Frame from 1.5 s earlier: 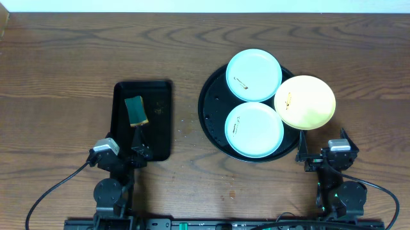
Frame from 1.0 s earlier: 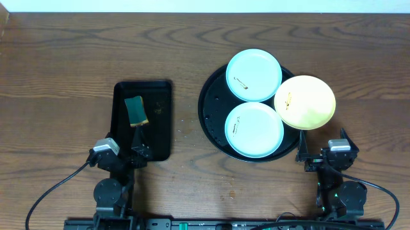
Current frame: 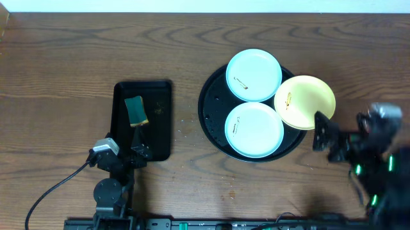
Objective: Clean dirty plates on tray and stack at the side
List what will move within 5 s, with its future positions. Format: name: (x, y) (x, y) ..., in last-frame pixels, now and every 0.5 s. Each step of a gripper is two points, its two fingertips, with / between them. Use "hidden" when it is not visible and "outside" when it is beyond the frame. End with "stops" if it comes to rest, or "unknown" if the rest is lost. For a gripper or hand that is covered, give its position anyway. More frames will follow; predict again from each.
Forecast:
robot's left gripper: (110, 135)/(137, 128) (109, 135)/(136, 128) (109, 135)/(136, 127) (109, 135)/(136, 127) (109, 135)/(136, 127) (109, 135)/(136, 127) (109, 135)/(136, 127) (98, 133)/(130, 124) (109, 121)/(145, 115) (119, 123)/(152, 118) (116, 115)/(149, 110)
robot's right gripper: (316, 112)/(354, 114) (291, 96)/(292, 97) (268, 134)/(277, 136) (262, 128)/(268, 130) (216, 111)/(232, 107) (196, 105)/(204, 101) (250, 102)/(264, 101) (277, 111)/(295, 111) (276, 138)/(290, 140) (273, 142)/(280, 144) (276, 136)/(277, 136)

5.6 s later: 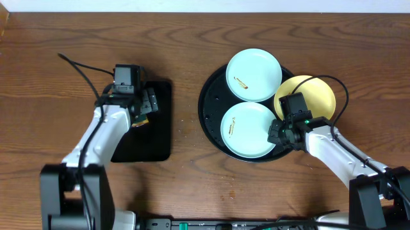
green and yellow sponge: (136, 111) (136, 111) (138, 112) (137, 114) (136, 116) (135, 117) (135, 118) (135, 119) (129, 108) (136, 111) (151, 105)
robot's left gripper: (119, 105)/(146, 100) (126, 107)/(143, 104) (124, 112)/(143, 108) (127, 121)/(141, 119) (124, 124)/(142, 120) (124, 112)/(145, 108) (123, 114)/(140, 111) (133, 112)/(135, 112) (117, 98)/(119, 97) (135, 106)/(137, 105) (144, 96)/(146, 96)
robot's right gripper: (277, 136)/(277, 136) (276, 136)/(277, 136) (275, 136)/(278, 136) (274, 135)/(279, 137) (274, 135)/(279, 137) (273, 135)/(280, 137) (273, 135)/(280, 137) (272, 135)/(281, 138) (267, 134)/(287, 140) (276, 137)/(276, 137) (276, 137)/(276, 137)

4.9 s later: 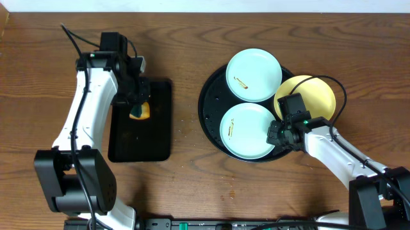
green and yellow sponge: (140, 107) (198, 100) (222, 112) (232, 119) (231, 120) (229, 123) (230, 127) (232, 131) (225, 128) (205, 115) (185, 102)
robot's left gripper: (141, 99)/(143, 99) (204, 92)/(205, 92) (231, 109)/(233, 110) (236, 110)/(237, 111) (235, 110)/(237, 111) (232, 114)/(233, 115) (232, 119)/(234, 119) (234, 124)/(235, 124) (237, 127)/(238, 128) (241, 128)/(243, 128) (196, 83)/(198, 82)

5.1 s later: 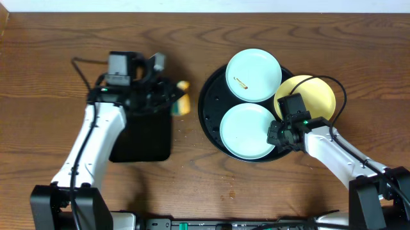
green and yellow sponge: (181, 99) (190, 111) (244, 132) (246, 133) (247, 135) (246, 136) (244, 136) (223, 117) (200, 105) (160, 130) (154, 132)
light blue plate: (249, 131) (249, 131) (249, 131) (249, 131) (249, 131) (249, 131) (249, 131) (249, 131) (249, 131) (248, 131) (265, 102)
robot's left gripper: (182, 92)/(183, 92) (191, 105)/(193, 105) (249, 125)/(250, 125) (254, 121)/(255, 121) (253, 130)/(254, 130) (250, 130)/(251, 130) (248, 129)/(249, 129) (233, 97)/(234, 97) (200, 98)/(201, 98) (157, 124)/(159, 123) (151, 125)/(152, 125)
robot's right gripper: (276, 137)/(276, 137) (274, 137)/(278, 138) (275, 137)/(277, 138) (275, 137)/(277, 138) (275, 137)/(277, 138) (275, 137)/(277, 138) (275, 137)/(277, 138) (275, 137)/(277, 138) (275, 137)/(277, 137) (276, 134)/(276, 134) (294, 97)/(294, 97)

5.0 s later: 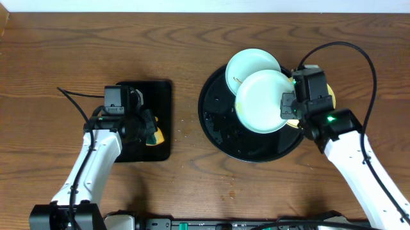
light blue plate: (265, 102) hidden hidden (251, 108) (269, 118) (283, 127) (283, 127) (281, 125) (313, 109) (364, 98) (386, 117)
yellow plate: (305, 102) (305, 102) (305, 102) (305, 102) (304, 101) (304, 100) (304, 100) (303, 101) (302, 101) (304, 102) (317, 106)
robot's right gripper: (294, 97)/(294, 97) (273, 89)/(273, 89) (255, 90)/(255, 90) (291, 72)/(291, 72) (383, 74)/(393, 79) (310, 127)/(327, 134) (305, 137)/(323, 144) (310, 136)/(310, 136) (335, 84)/(335, 84) outside (380, 83)/(395, 94)

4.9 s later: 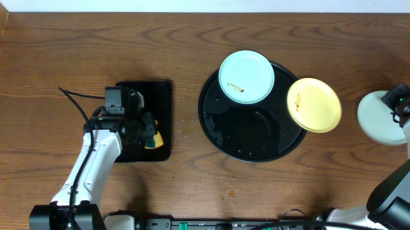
yellow plate: (314, 105) (332, 107) (331, 108) (330, 109) (313, 111) (274, 114) (258, 117) (257, 119) (256, 123) (255, 128) (261, 127)
robot's right gripper: (393, 90)/(404, 100) (319, 90)/(319, 90) (317, 93)/(326, 96) (296, 102)/(305, 104) (295, 105)/(295, 105) (248, 113)/(248, 113) (234, 115)/(247, 112) (282, 104)/(295, 103) (276, 110)/(286, 109) (280, 120)/(280, 120) (292, 127)/(292, 127)

